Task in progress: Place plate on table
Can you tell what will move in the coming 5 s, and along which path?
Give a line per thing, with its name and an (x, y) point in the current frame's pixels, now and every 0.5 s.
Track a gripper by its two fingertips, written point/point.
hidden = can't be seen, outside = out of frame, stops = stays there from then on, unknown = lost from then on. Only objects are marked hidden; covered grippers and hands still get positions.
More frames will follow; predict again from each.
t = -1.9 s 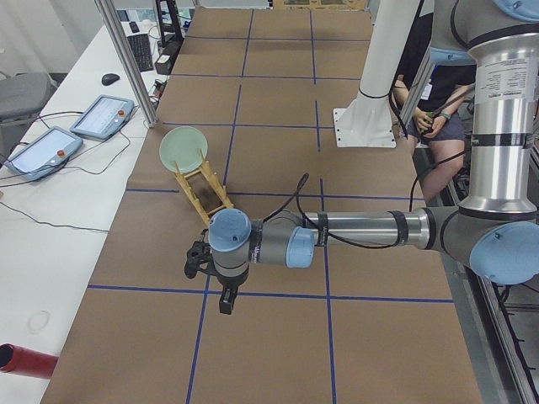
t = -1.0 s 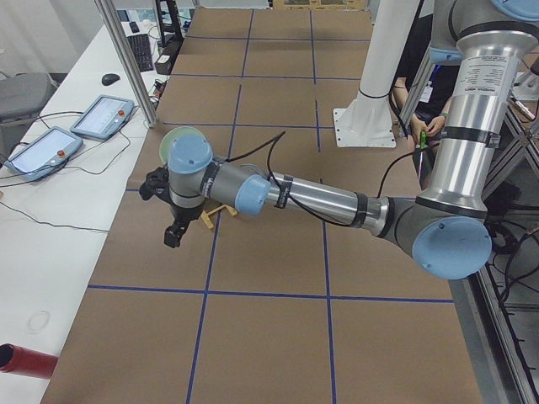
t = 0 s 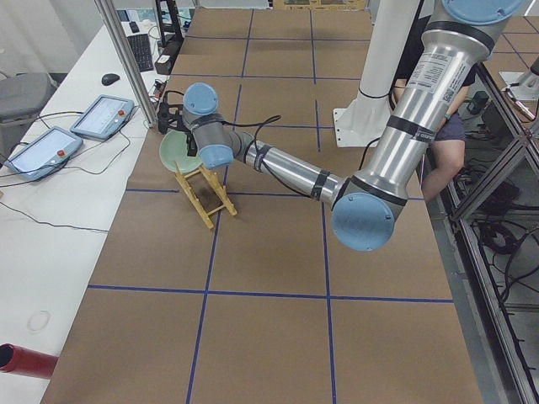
pale green plate: (184, 149) (184, 149) (184, 149) (181, 147) (177, 144) (173, 140) (176, 123) (185, 94) (204, 97) (229, 120) (250, 142)
wooden dish rack: (205, 192) (205, 192) (205, 192) (204, 190) (202, 186) (200, 182) (199, 179) stops
black robot gripper: (192, 156)/(194, 142) (191, 150)/(191, 138) (190, 145)/(188, 135) (188, 141)/(186, 132) (185, 137)/(184, 131) (182, 134)/(181, 129) (185, 114)/(186, 110) (193, 78)/(197, 77) (212, 81)/(217, 80) (239, 106)/(242, 104) (260, 129)/(263, 127)

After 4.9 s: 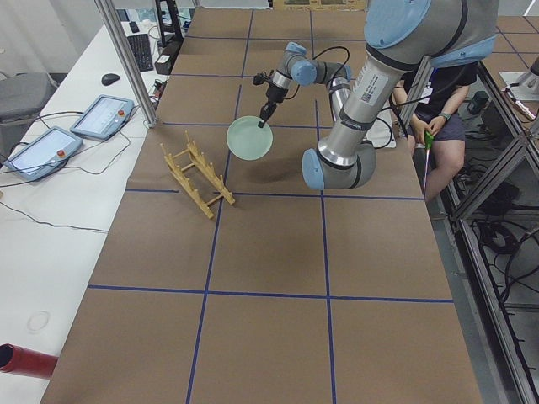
pale green plate: (249, 138) (252, 158) (252, 163) (252, 167) stops
black robot gripper: (260, 127)/(263, 124) (259, 140)/(264, 140) (240, 129)/(251, 128) (220, 116)/(236, 114) (203, 139)/(221, 134) (188, 177)/(205, 167) (173, 215)/(190, 200) (215, 285)/(221, 267) (223, 300)/(227, 282) (225, 305)/(230, 286) (227, 305)/(230, 286)

